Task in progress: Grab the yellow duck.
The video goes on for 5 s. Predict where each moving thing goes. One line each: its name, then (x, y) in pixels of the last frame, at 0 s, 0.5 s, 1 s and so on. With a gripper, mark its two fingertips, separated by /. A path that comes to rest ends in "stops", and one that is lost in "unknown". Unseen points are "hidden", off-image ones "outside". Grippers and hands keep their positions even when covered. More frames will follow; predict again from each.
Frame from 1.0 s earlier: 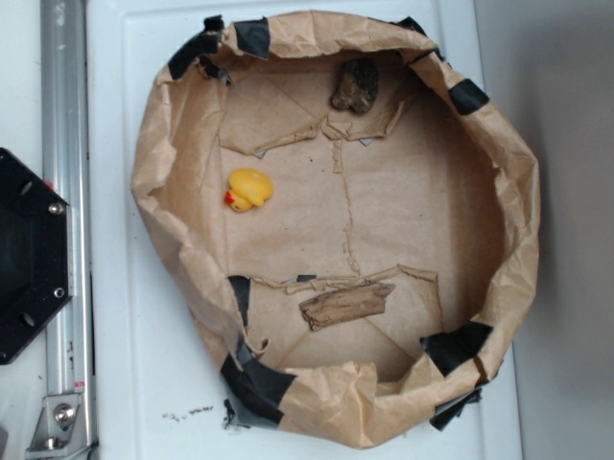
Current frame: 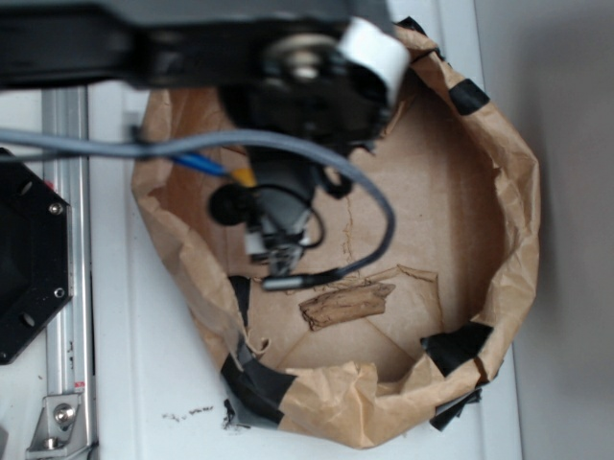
yellow rubber duck: (249, 189) hidden (249, 189) (255, 188) (260, 194) (260, 194) (260, 194) hidden (262, 184) (263, 174) (274, 176)
black robot gripper: (282, 263)/(307, 123) (244, 255)/(278, 142) (221, 240)/(253, 146) (209, 237)/(243, 142) (210, 228)/(242, 130) (216, 233)/(244, 128) (235, 246)/(259, 136) (258, 251)/(279, 149) (272, 234)/(286, 150) (272, 216)/(283, 146) (285, 218)/(295, 147)

